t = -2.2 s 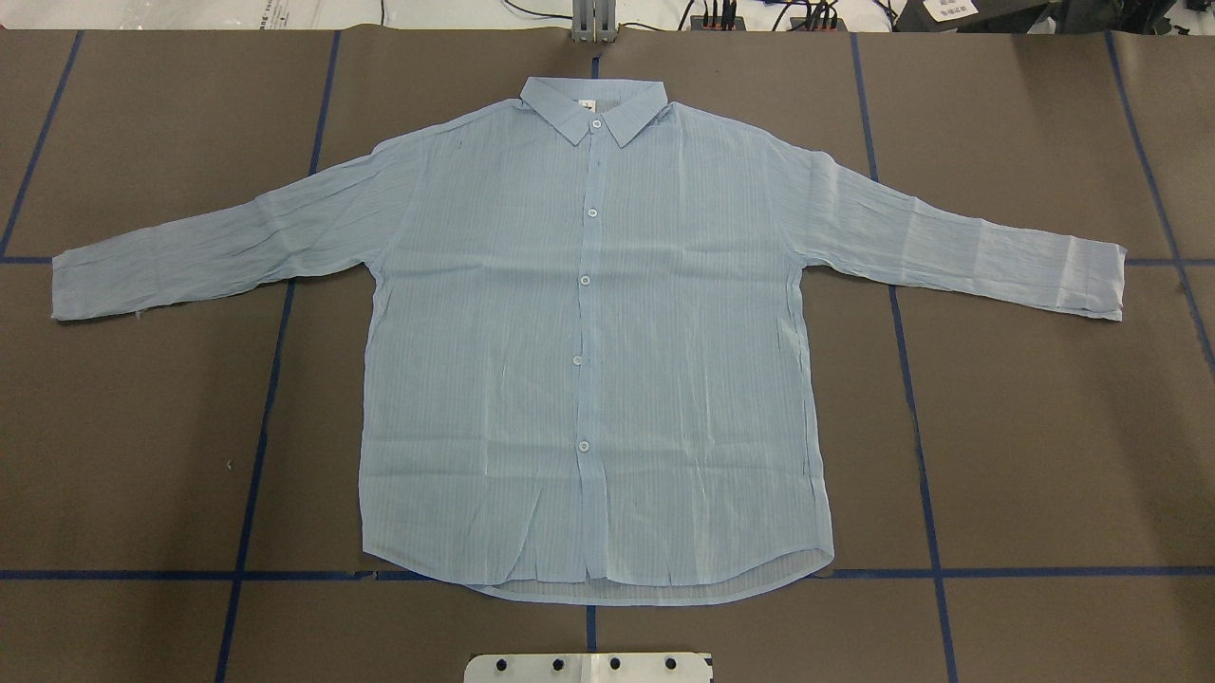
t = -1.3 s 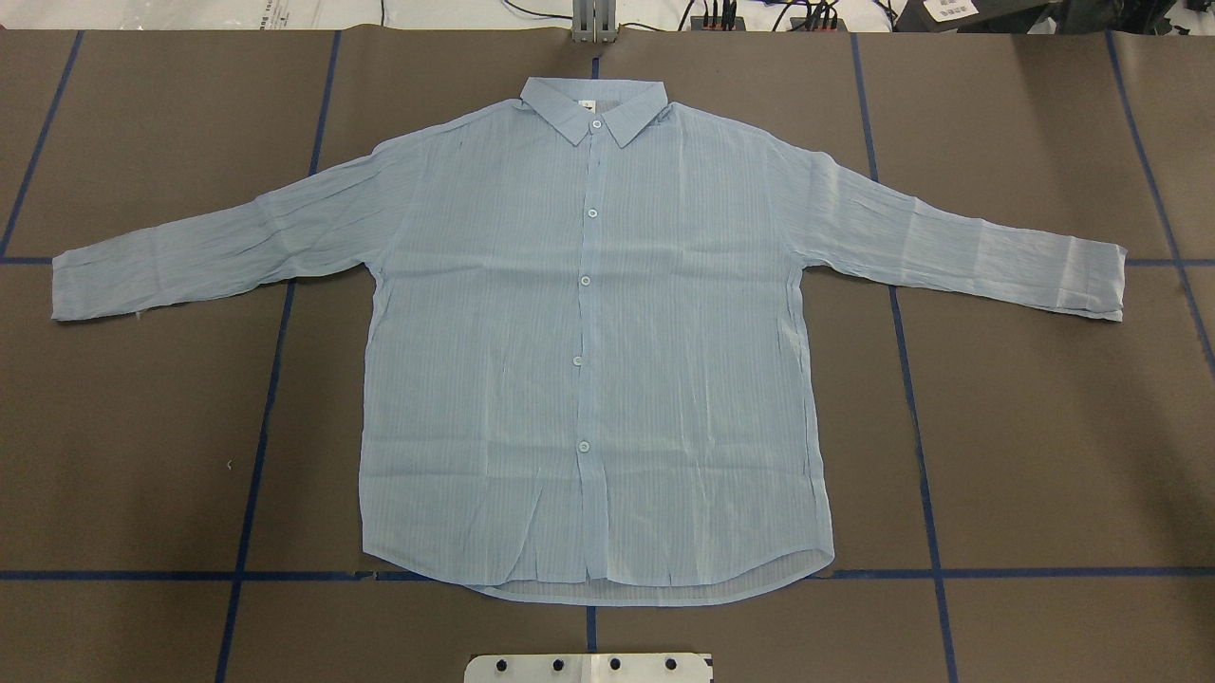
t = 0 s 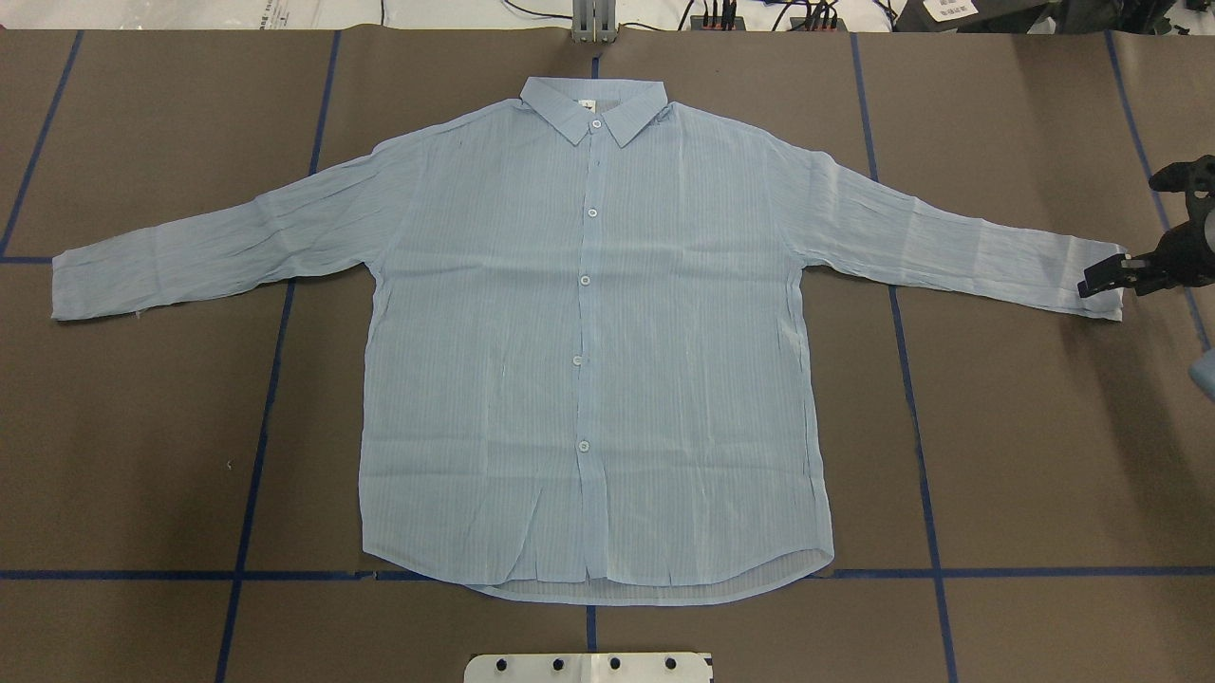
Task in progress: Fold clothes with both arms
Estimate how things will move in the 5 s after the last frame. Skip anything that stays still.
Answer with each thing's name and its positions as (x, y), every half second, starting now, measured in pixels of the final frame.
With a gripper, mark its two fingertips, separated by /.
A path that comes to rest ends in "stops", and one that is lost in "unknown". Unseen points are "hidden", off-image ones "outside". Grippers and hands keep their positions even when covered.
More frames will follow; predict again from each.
light blue button-up shirt: (592, 334) (591, 334) (590, 334) (581, 335) (572, 336) (564, 338) stops
robot's right gripper: (1080, 291)/(1138, 289) (1085, 294)/(1110, 294) (1083, 275)/(1084, 275) (978, 200)/(979, 200) (775, 181)/(776, 181) (626, 209)/(628, 209) (532, 228)/(533, 227) (500, 251)/(508, 248) (441, 262)/(502, 244) (474, 260)/(543, 244) (613, 197)/(683, 191)

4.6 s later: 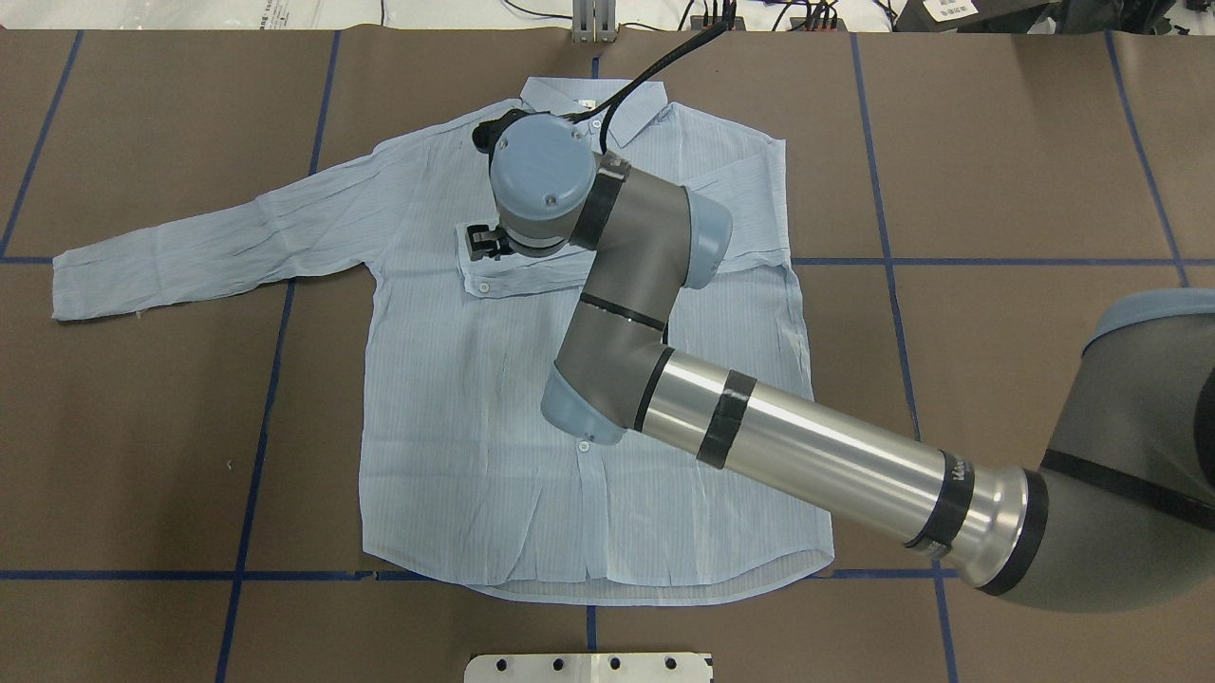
robot's left gripper: outside outside outside outside outside/(47, 256) (42, 285)/(97, 283) (52, 298)/(100, 297) (68, 302)/(92, 302) (78, 300)/(79, 300) (156, 233)/(157, 233) (413, 197)/(415, 196)
robot's right gripper: (502, 250)/(571, 236) (658, 184)/(729, 177) (862, 159)/(931, 144) (965, 176)/(1033, 161) stops

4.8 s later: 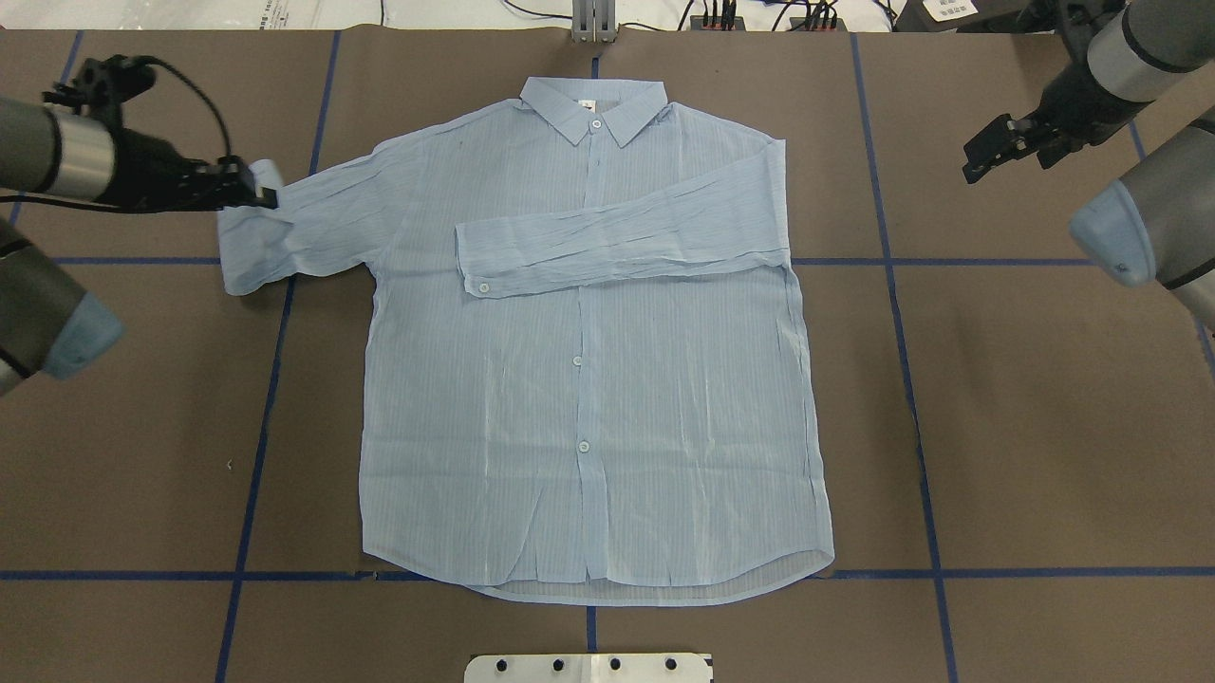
robot's left gripper: (286, 200)/(287, 200) (497, 192)/(499, 191) (610, 207)/(611, 206) (665, 272)/(669, 270) (677, 324)/(732, 307) (621, 357)/(688, 344) (465, 397)/(535, 394) (342, 445)/(413, 443) (336, 496)/(408, 491) (356, 522)/(402, 518) (363, 533)/(400, 530)
robot's right gripper: (969, 177)/(1037, 163) (969, 177)/(1038, 163) (969, 178)/(1038, 164) (970, 178)/(1039, 165) (970, 178)/(1039, 165) (932, 203)/(1004, 197) (842, 348)/(920, 349) (778, 467)/(858, 471) (774, 478)/(854, 482) stops

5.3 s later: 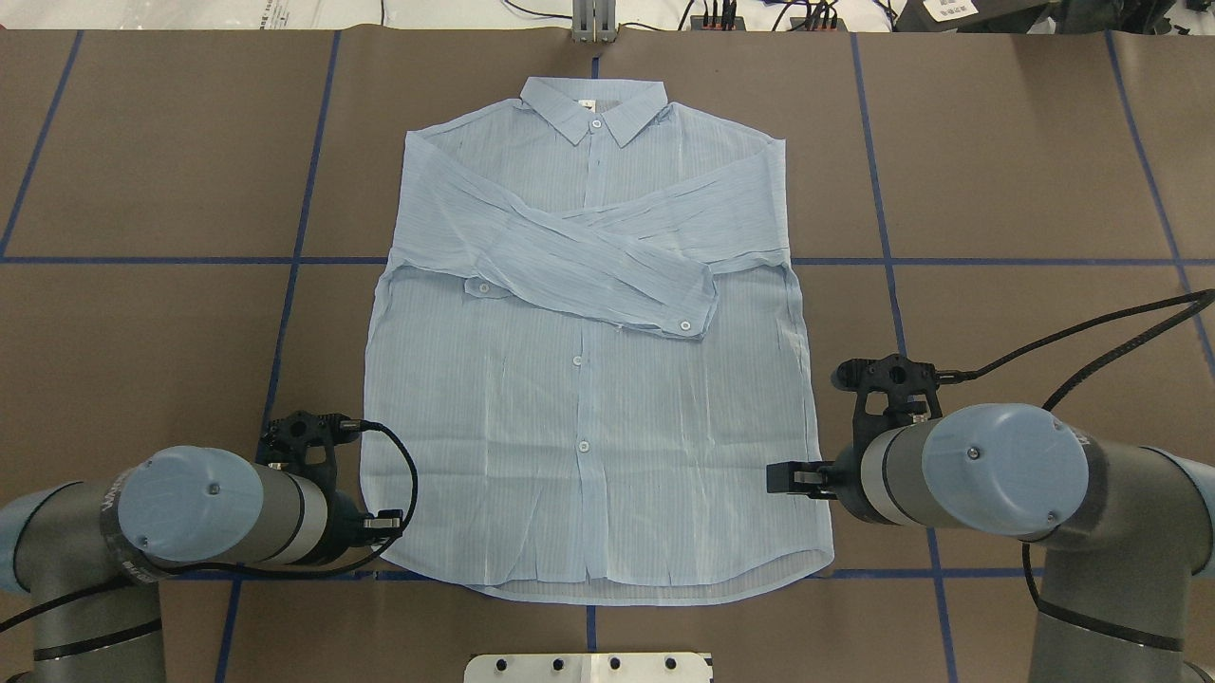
light blue button-up shirt: (596, 349) (596, 349) (596, 349) (596, 349) (596, 349) (596, 349) (594, 360) (587, 433) (581, 441) (571, 345) (573, 326)
robot's left gripper: (380, 533)/(381, 533) (382, 532)/(382, 532) (385, 529)/(386, 529) (386, 527)/(386, 527) (386, 527)/(386, 527) (386, 527)/(386, 527) (377, 532)/(378, 532) (324, 623)/(324, 623) (327, 602)/(328, 602) (319, 377)/(319, 377) (346, 261)/(347, 261)
robot's right gripper: (784, 483)/(863, 486) (812, 491)/(889, 493) (819, 511)/(883, 511) (808, 524)/(862, 522) (804, 539)/(854, 536) (814, 545)/(835, 543) (822, 547)/(822, 547) (870, 604)/(871, 604) (867, 558)/(867, 558) (826, 367)/(826, 367) (797, 259)/(797, 259)

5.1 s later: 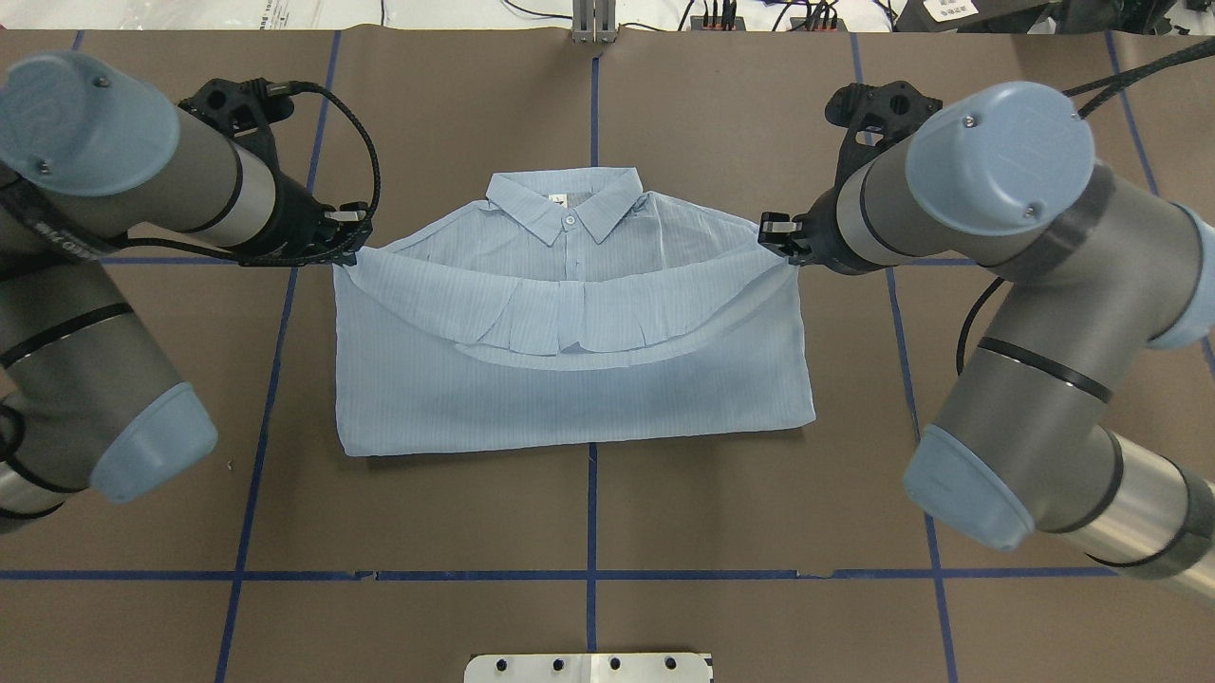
light blue button-up shirt: (573, 324) (575, 324) (576, 323) (577, 323) (577, 323) (577, 323) (577, 323) (577, 323) (567, 322) (543, 321) (517, 317)
robot's left gripper: (350, 256)/(350, 256) (371, 230)/(371, 230) (369, 237)/(369, 237) (369, 242)/(388, 239) (334, 299)/(401, 292) (332, 399)/(401, 396) (334, 433)/(403, 429) (337, 433)/(400, 429) (371, 439)/(383, 438) (351, 436)/(351, 436) (251, 341)/(251, 341)
robot's right gripper: (795, 255)/(795, 255) (785, 229)/(785, 229) (787, 228)/(788, 228) (770, 225)/(789, 227) (740, 227)/(807, 234) stops

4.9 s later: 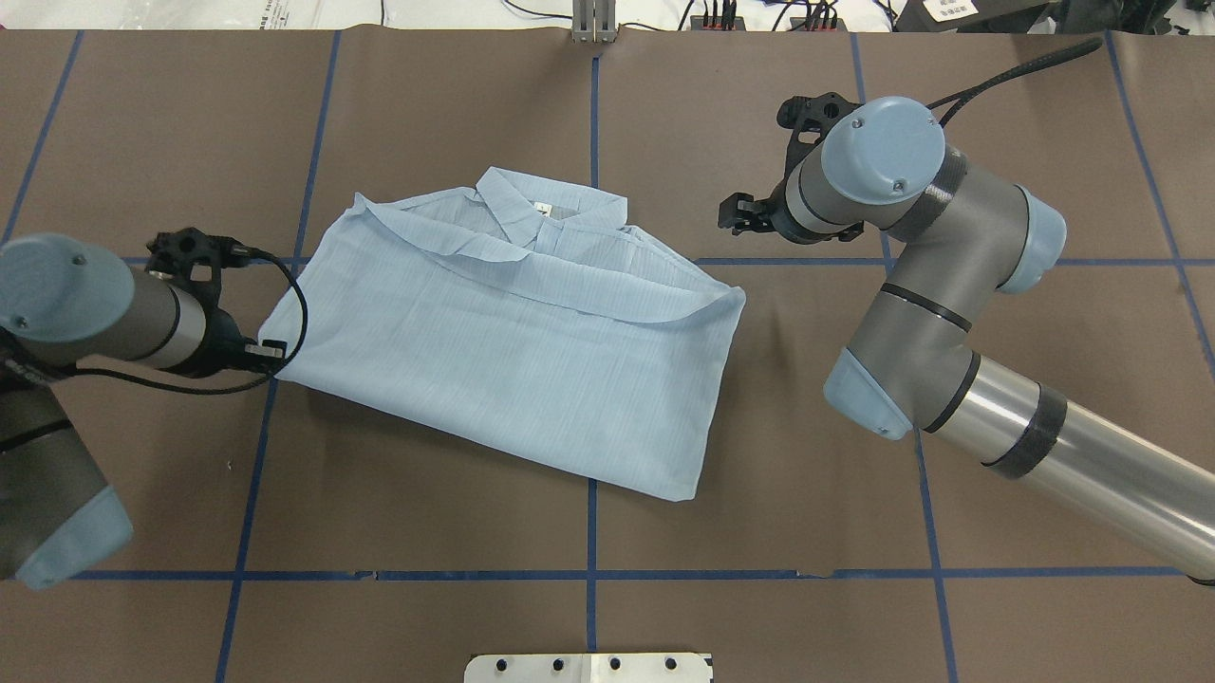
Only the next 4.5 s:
light blue button-up shirt: (524, 321) (485, 299) (453, 279) (448, 273) (448, 273) (448, 273) (448, 273) (448, 273) (451, 276) (532, 306)
robot's left gripper: (268, 365)/(269, 365) (250, 220)/(250, 220) (299, 129)/(299, 129) (277, 131)/(308, 136) (244, 145)/(305, 153) stops
robot's right gripper: (737, 228)/(806, 236) (725, 228)/(794, 236) (698, 234)/(768, 241) (638, 230)/(707, 244) (578, 226)/(641, 248) (577, 240)/(632, 261) (568, 251)/(615, 268) (571, 261)/(593, 269) (579, 269)/(581, 270) (681, 310)/(683, 310)

